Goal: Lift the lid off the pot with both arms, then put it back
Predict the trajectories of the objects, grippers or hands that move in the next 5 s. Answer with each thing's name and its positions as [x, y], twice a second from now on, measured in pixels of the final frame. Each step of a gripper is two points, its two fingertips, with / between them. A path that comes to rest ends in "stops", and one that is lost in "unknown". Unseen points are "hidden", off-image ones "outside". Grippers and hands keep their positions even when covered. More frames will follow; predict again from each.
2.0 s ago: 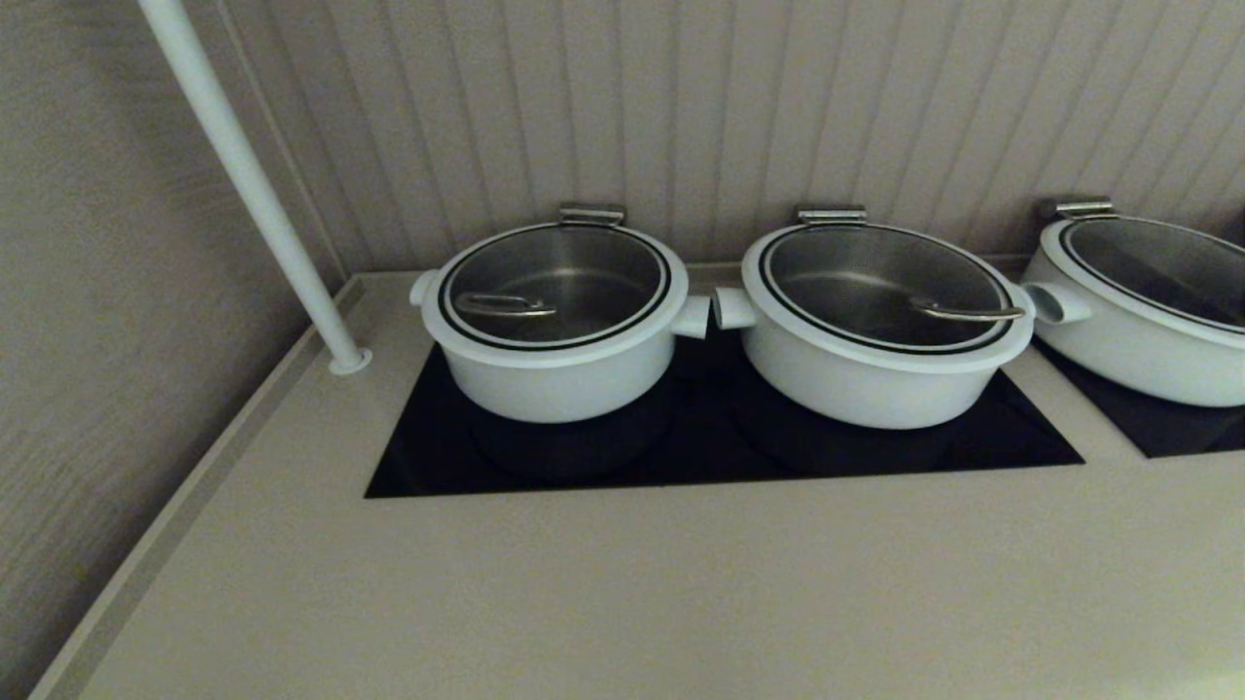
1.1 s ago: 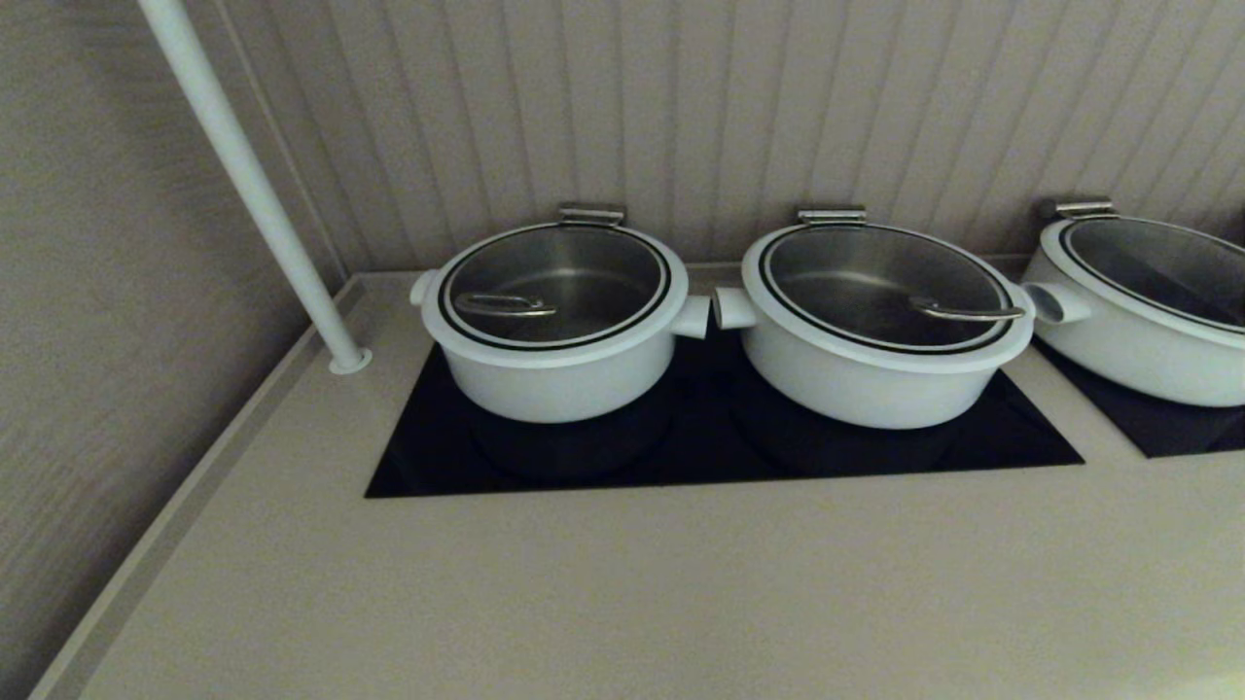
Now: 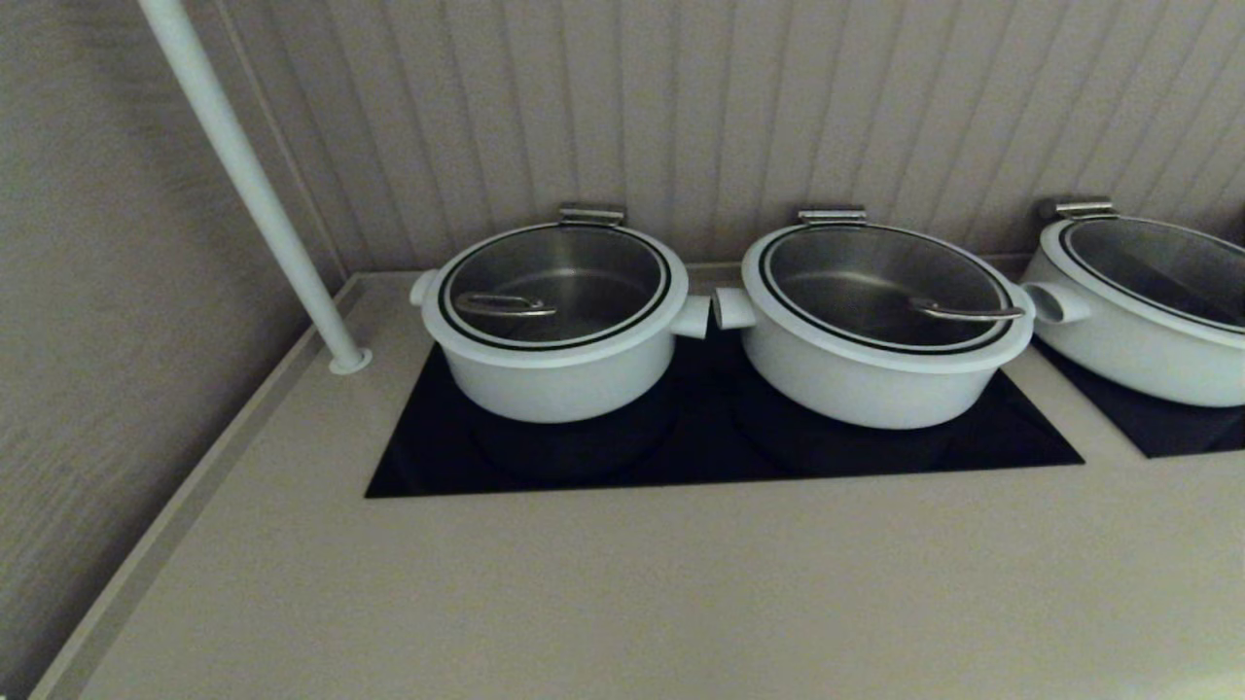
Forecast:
robot's left gripper: outside [4, 585]/[10, 588] [152, 519]/[155, 522] [330, 448]/[332, 451] [433, 440]/[435, 443] [479, 385]/[482, 387] [495, 382]/[497, 384] [507, 355]/[510, 357] [516, 336]/[519, 337] [514, 313]/[517, 314] [506, 289]/[509, 290]

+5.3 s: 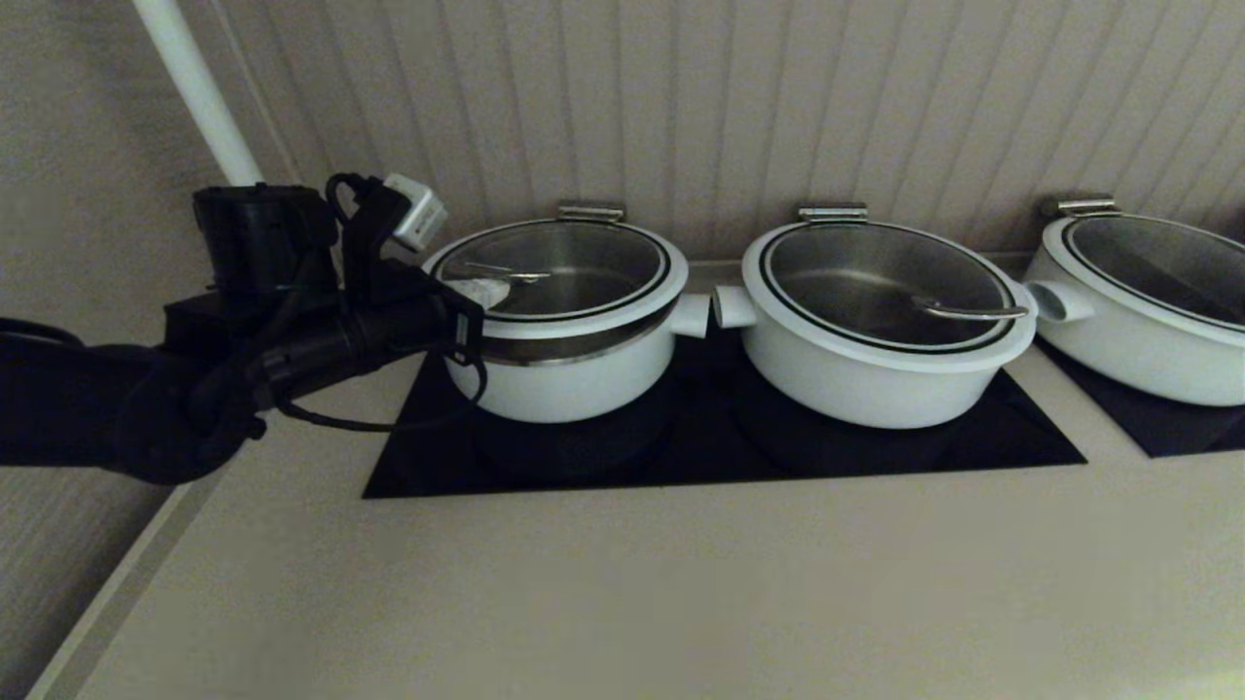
robot's left gripper: [502, 280]/[505, 281] [500, 270]/[502, 271] [502, 268]/[504, 269] [508, 237]/[510, 238] stops
robot's right gripper: outside outside outside outside outside outside [1126, 593]/[1127, 588] [995, 537]/[995, 532] [847, 472]/[847, 467] [781, 443]/[782, 439] [749, 403]/[750, 400]

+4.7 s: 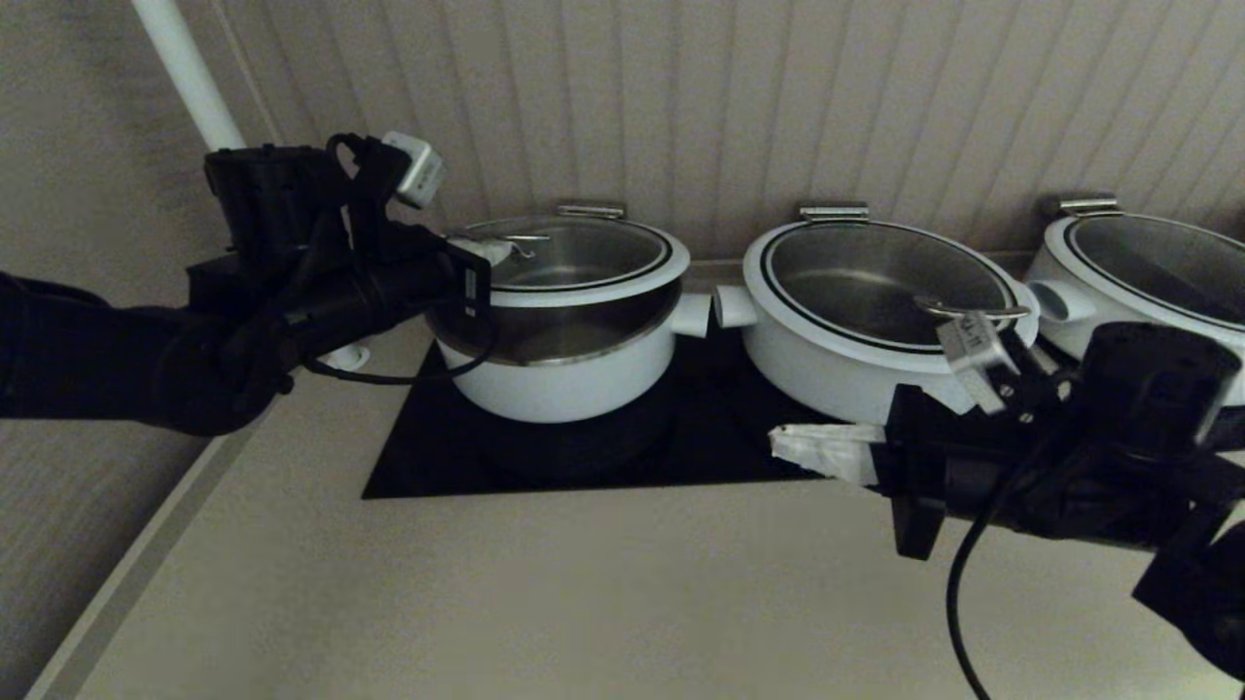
robot's right gripper: [769, 432]/[770, 429] [739, 392]/[740, 389] [697, 357]/[699, 355] [650, 348]/[652, 345] [639, 328]/[641, 325] [627, 301]/[629, 299] [623, 288]/[625, 286] [611, 295]/[613, 293] [598, 327]/[600, 325] [600, 332]/[602, 330] [596, 308]/[598, 306]

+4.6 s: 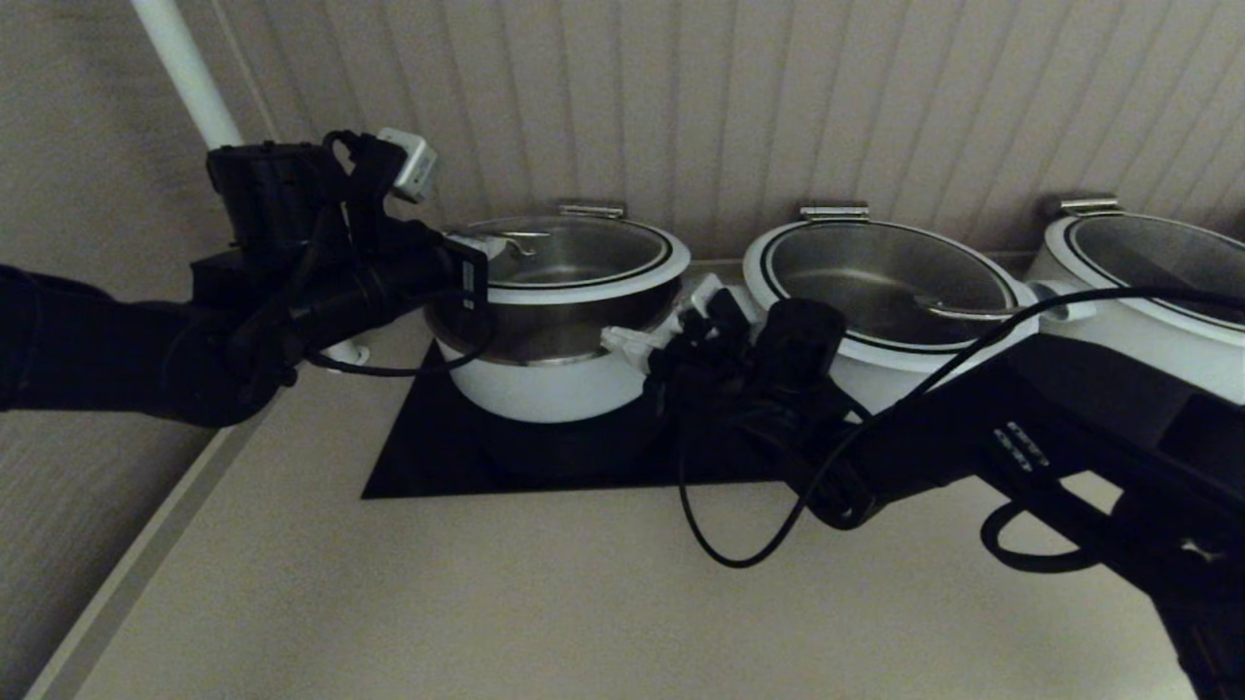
robot's left gripper: [501, 235]/[503, 236] [500, 234]/[503, 234] [499, 232]/[501, 233] [491, 247]/[494, 247] [478, 232]/[480, 233] [456, 246]/[459, 247] [441, 280]/[444, 281] [440, 330]/[443, 331] [452, 323]/[455, 324] [465, 301]/[468, 302] [470, 304]/[472, 305]
robot's right gripper: [599, 330]/[601, 328] [594, 299]/[597, 297] [589, 274]/[591, 272] [590, 270]/[593, 268] [594, 268]/[596, 266] [597, 266]/[600, 264] [598, 264]/[600, 262] [599, 260]/[601, 258] [603, 259]/[605, 257] stops

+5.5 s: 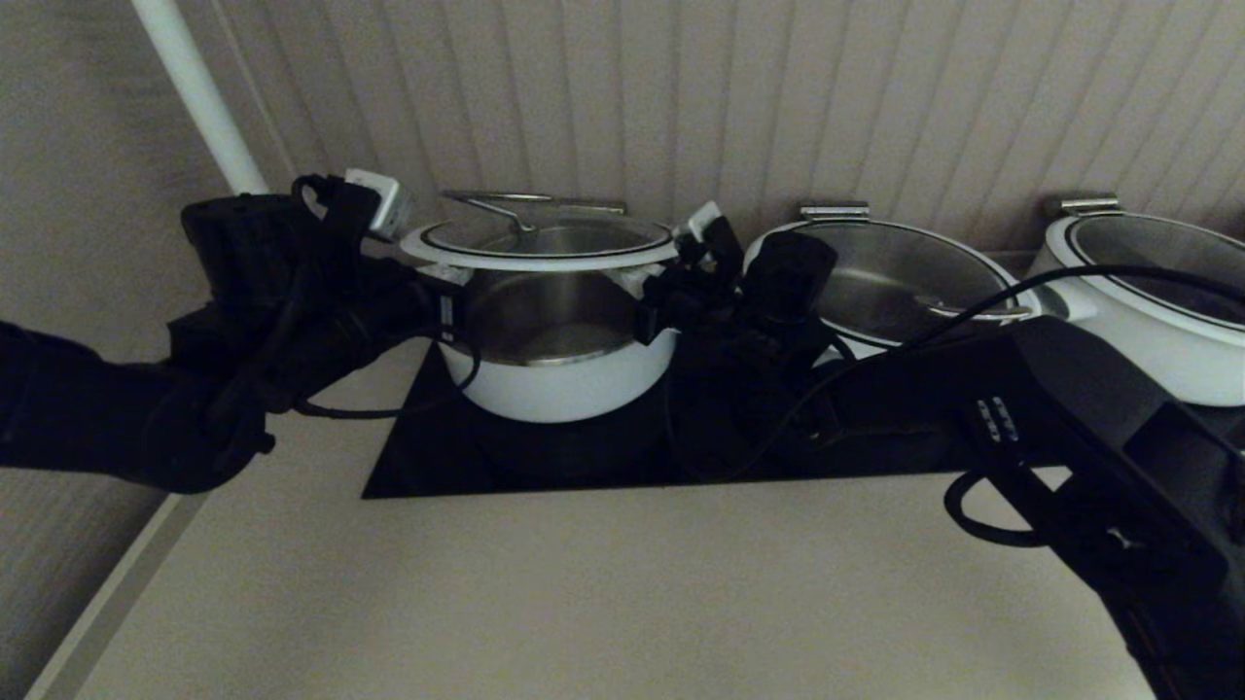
robot's right gripper: [600, 249]/[603, 247] [599, 250]/[602, 248] [598, 253]/[601, 251] [605, 273]/[607, 271] [621, 291]/[623, 289] [639, 287]/[642, 285] [666, 295]/[669, 293] [726, 306]/[729, 304] [786, 288]/[789, 286] [868, 289]/[871, 287] [940, 397]/[944, 395]

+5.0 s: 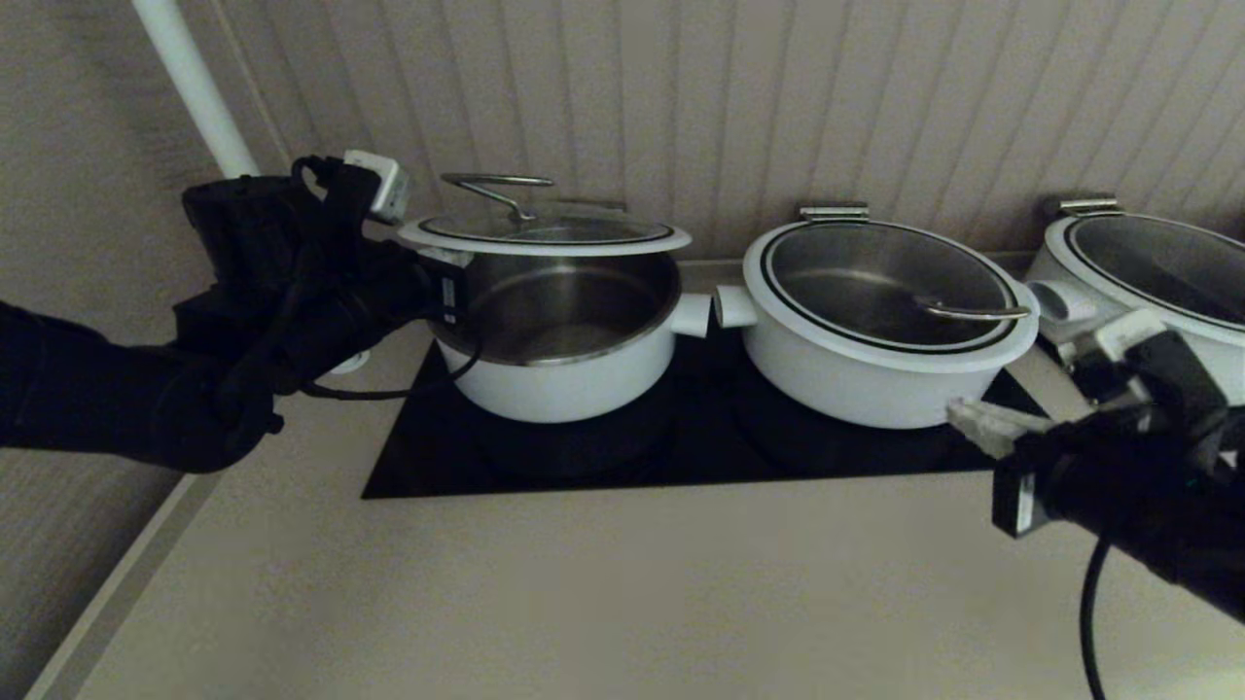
robot's right gripper: [940, 397]/[944, 395] [1003, 576]/[1006, 574] outside outside outside outside outside outside outside outside outside

